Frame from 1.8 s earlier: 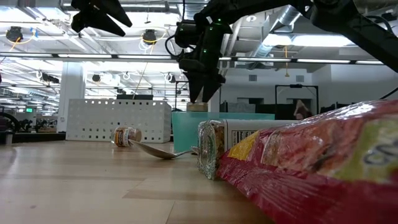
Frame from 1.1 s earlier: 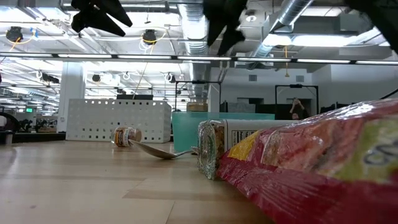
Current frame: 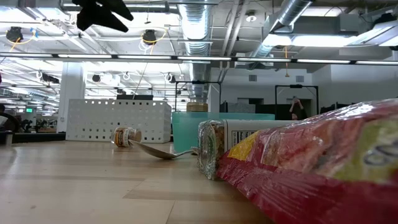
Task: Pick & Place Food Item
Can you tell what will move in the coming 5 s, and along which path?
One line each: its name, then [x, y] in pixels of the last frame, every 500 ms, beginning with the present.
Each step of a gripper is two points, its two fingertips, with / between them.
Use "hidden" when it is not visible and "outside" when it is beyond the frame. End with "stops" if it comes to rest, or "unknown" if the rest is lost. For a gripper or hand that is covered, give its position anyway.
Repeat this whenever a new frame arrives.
small glass spice jar: [126, 137] [126, 137] [126, 137] [126, 137] [126, 137] [126, 137] [125, 135] [147, 43] hidden hidden hidden
robot's left gripper: [128, 30]/[133, 20] [149, 22]/[150, 11] [120, 100]/[107, 104] [123, 124]/[114, 130] [122, 134]/[111, 140] [127, 147]/[116, 152] [124, 145]/[119, 146] [155, 53]/[150, 35] outside outside outside
robot's right gripper: outside/[311, 2] outside/[324, 2] outside outside outside/[325, 0] outside outside outside outside outside outside

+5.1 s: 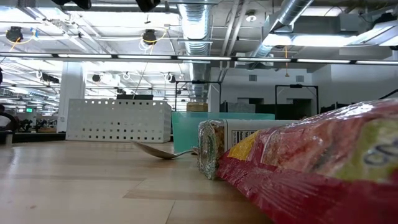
small glass spice jar: hidden hidden hidden hidden [239, 15] [237, 46] hidden hidden hidden hidden hidden
robot's left gripper: outside outside outside outside [141, 16]/outside [149, 35]/outside [144, 40]/[137, 12] [140, 46]/[135, 22] stops
robot's right gripper: outside outside outside outside outside [231, 44]/[235, 54] [222, 89]/[229, 95] [217, 116]/[226, 118] [218, 123]/[226, 124] stops

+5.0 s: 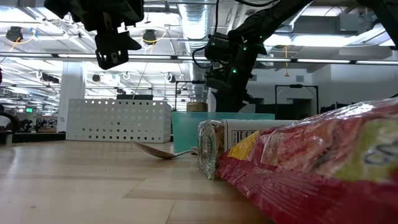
robot's left gripper: [139, 45]/[136, 21] [139, 45]/[136, 21] [133, 41]/[129, 14] [132, 40]/[128, 13] [132, 40]/[129, 14] [136, 42]/[131, 17] [123, 46]/[117, 19] [111, 119]/[131, 93] [132, 154]/[154, 132] [138, 154]/[153, 141] [140, 151]/[141, 150]
robot's right gripper: [217, 122]/[223, 123] [223, 132]/[229, 132] [220, 133]/[226, 133] [217, 132]/[229, 132] [219, 110]/[232, 111] [235, 59]/[247, 66] [257, 37]/[269, 49] [271, 22]/[283, 38] [274, 18]/[285, 35] [274, 19]/[286, 35] [271, 21]/[284, 37]

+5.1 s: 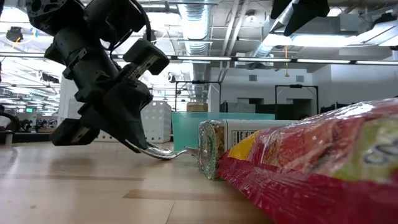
metal spoon: [183, 152] [167, 140] [162, 123] [165, 80] [206, 44] [233, 40] [240, 39] [242, 38] [244, 37] [282, 22] hidden
robot's left gripper: [140, 148]/[140, 148] [121, 130]/[121, 130] [113, 118]/[113, 118] [122, 80]/[122, 80] [158, 52]/[158, 52] [188, 44]/[188, 44] [198, 38]/[198, 38] [198, 38]/[198, 38] [176, 54]/[178, 50] [148, 48]/[150, 41] [134, 74]/[137, 68]
robot's right gripper: [271, 20]/[284, 36] [266, 19]/[280, 35] [266, 19]/[280, 36] [265, 11]/[274, 31] [246, 10]/[251, 39] [242, 30]/[247, 57] [244, 31]/[248, 57] [248, 39]/[249, 40] [256, 44]/[256, 44] [294, 29]/[294, 29] outside

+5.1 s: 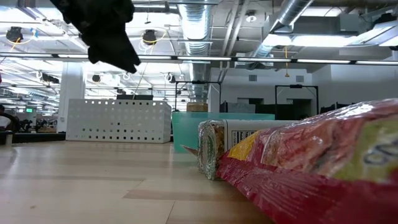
robot's left gripper: [136, 71]/[139, 64] [140, 52]/[143, 44] [146, 44]/[148, 36] [146, 44]/[148, 36] [146, 44]/[148, 36] [145, 44]/[148, 36] [145, 44]/[148, 36] [147, 39]/[149, 31] [91, 21]/outside outside outside

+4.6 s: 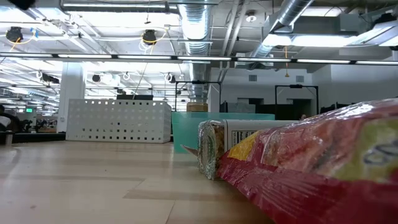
red and white food packet: hidden hidden hidden hidden hidden [38, 41] [98, 32] [158, 22] [146, 65] [114, 91] [110, 102]
robot's left gripper: outside outside outside outside outside [74, 18]/[74, 18] outside [158, 11]/[158, 11] [148, 55]/[148, 55] [117, 81]/[117, 81] [109, 94]/[109, 94]

